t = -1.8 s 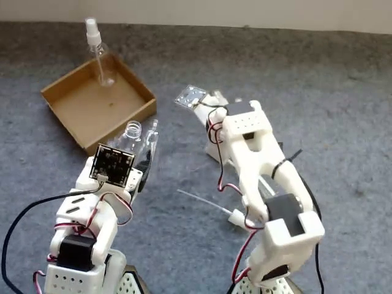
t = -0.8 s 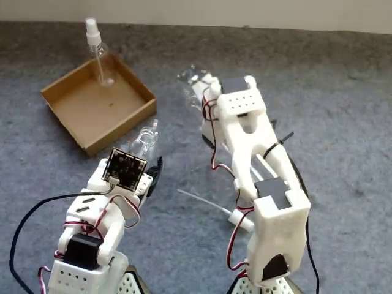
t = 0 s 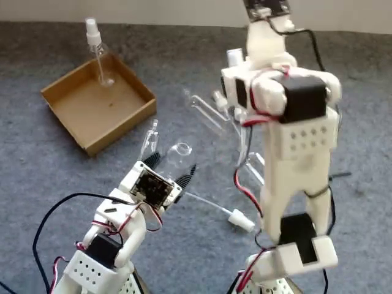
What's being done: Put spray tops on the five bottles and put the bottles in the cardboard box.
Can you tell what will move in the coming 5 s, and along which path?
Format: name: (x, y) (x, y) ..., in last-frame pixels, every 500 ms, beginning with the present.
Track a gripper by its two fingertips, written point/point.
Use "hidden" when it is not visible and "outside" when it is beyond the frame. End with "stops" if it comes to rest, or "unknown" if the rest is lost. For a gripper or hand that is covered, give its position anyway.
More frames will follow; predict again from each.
clear plastic bottle: (172, 166) (186, 176) (199, 185) (207, 191) (207, 191) (206, 190) (204, 187) (203, 185) (203, 183) (198, 177) (193, 172)
white spray top with tube: (239, 75) (240, 97) (241, 119) (241, 128) (237, 122) (223, 137) (216, 167) (216, 167) (217, 162) (214, 154) (208, 150)
left gripper: (159, 152)/(196, 164) (175, 161)/(210, 176) (190, 171)/(224, 189) (199, 176)/(232, 197) (199, 176)/(232, 197) (198, 176)/(231, 196) (194, 172)/(226, 193) (193, 171)/(225, 191) (191, 169)/(225, 188) (186, 164)/(222, 180) (182, 160)/(218, 176)
right gripper: (229, 75)/(250, 71) (229, 94)/(252, 89) (230, 113)/(254, 108) (229, 119)/(255, 114) (224, 111)/(252, 106) (213, 131)/(237, 125) (208, 161)/(231, 154) (209, 168)/(232, 159) (222, 166)/(243, 157) (235, 154)/(246, 149) (228, 150)/(233, 147)

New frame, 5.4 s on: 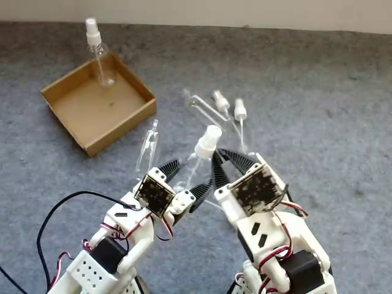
clear plastic bottle: (190, 171) (189, 170) (176, 161) (164, 154) (157, 148) (152, 143) (149, 135) (156, 122) (190, 110) (209, 112) (205, 118)
white spray top with tube: (203, 149) (200, 149) (185, 139) (172, 131) (163, 124) (157, 118) (152, 109) (156, 95) (190, 81) (209, 85) (201, 93)
left gripper: (181, 159)/(216, 176) (178, 158)/(212, 177) (164, 151)/(200, 163) (153, 145)/(189, 151) (145, 138)/(183, 142) (137, 131)/(181, 132) (131, 122)/(178, 122) (136, 110)/(183, 111) (170, 103)/(212, 107) (190, 109)/(231, 116) (187, 113)/(229, 119)
right gripper: (215, 151)/(219, 149) (206, 156)/(210, 153) (205, 156)/(209, 153) (201, 164)/(204, 161) (198, 171)/(202, 168) (198, 173)/(202, 170) (193, 168)/(196, 166) (183, 155)/(186, 153) stops

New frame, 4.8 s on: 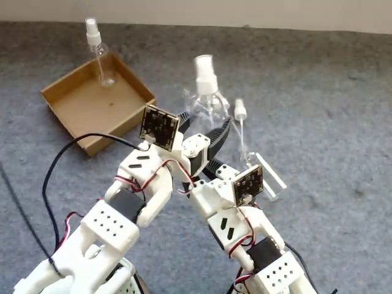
clear plastic bottle: (208, 115) (200, 124) (195, 123) (193, 123) (158, 109) (107, 81) (85, 72) (77, 68) (69, 71) (65, 74) (65, 76)
white spray top with tube: (208, 88) (191, 101) (185, 100) (183, 102) (148, 88) (95, 61) (71, 54) (64, 50) (57, 52) (53, 56) (53, 59)
left gripper: (189, 111)/(231, 117) (183, 115)/(225, 121) (176, 114)/(220, 119) (174, 114)/(218, 118) (139, 104)/(181, 105) (90, 80)/(129, 79) (67, 72)/(101, 69) (61, 67)/(92, 64) (54, 68)/(85, 64) (51, 71)/(80, 67) (51, 73)/(80, 70)
right gripper: (184, 155)/(188, 153) (186, 153)/(190, 151) (187, 152)/(191, 149) (190, 149)/(194, 146) (196, 142)/(200, 141) stops

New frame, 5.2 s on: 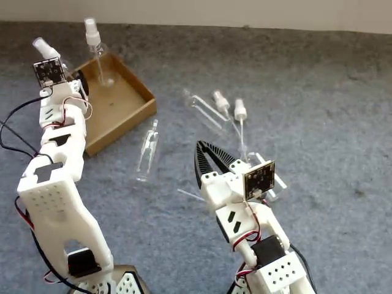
clear plastic bottle: (65, 76) (65, 76) (67, 80) (69, 84) stops
white spray top with tube: (53, 59) (53, 59) (55, 62) (58, 64) stops
left gripper: (51, 73)/(80, 70) (51, 73)/(80, 70) (51, 78)/(82, 74) (51, 82)/(85, 79) (49, 87)/(87, 84) (60, 103)/(102, 103) (97, 129)/(139, 134) (125, 143)/(162, 152) (131, 149)/(166, 158) (136, 153)/(170, 161) (138, 154)/(169, 162)

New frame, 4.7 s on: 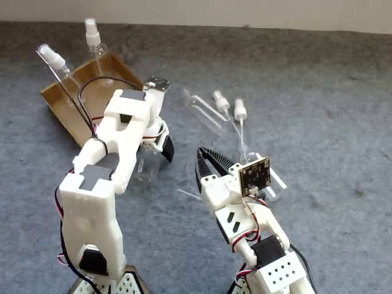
clear plastic bottle: (148, 152) (148, 152) (150, 149) (155, 136) (158, 126) (144, 136) (133, 146) (129, 154) (129, 157) stops
left gripper: (137, 154)/(171, 162) (138, 154)/(168, 162) (139, 151)/(168, 158) (143, 139)/(174, 147) (145, 128)/(180, 137) (128, 138)/(171, 145) (117, 145)/(164, 148) (117, 151)/(164, 151) (117, 153)/(164, 152) stops
right gripper: (197, 148)/(201, 147) (197, 148)/(201, 147) (197, 148)/(201, 147) (197, 148)/(201, 147) (198, 149)/(202, 148) (213, 159)/(217, 158) (227, 169)/(232, 166) (233, 198)/(245, 186) (235, 220)/(248, 203) (236, 228)/(247, 211) (237, 227)/(245, 214)

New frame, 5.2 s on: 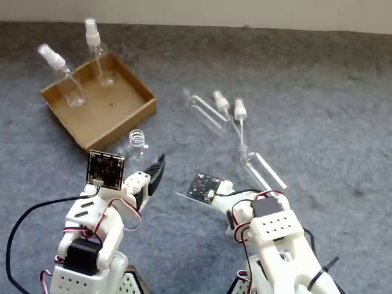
white spray top with tube: (225, 213) (238, 178) (260, 134) (277, 126) (293, 142) (299, 143) (301, 142) (300, 149) stops
right gripper: (237, 227)/(244, 214) (250, 194)/(257, 181) (273, 148)/(281, 135) (290, 139)/(296, 127) (307, 152)/(312, 140) (314, 150)/(321, 137) (322, 142)/(334, 126) (311, 150)/(333, 143) (308, 145)/(328, 154) (308, 141)/(327, 152) (312, 141)/(326, 156)

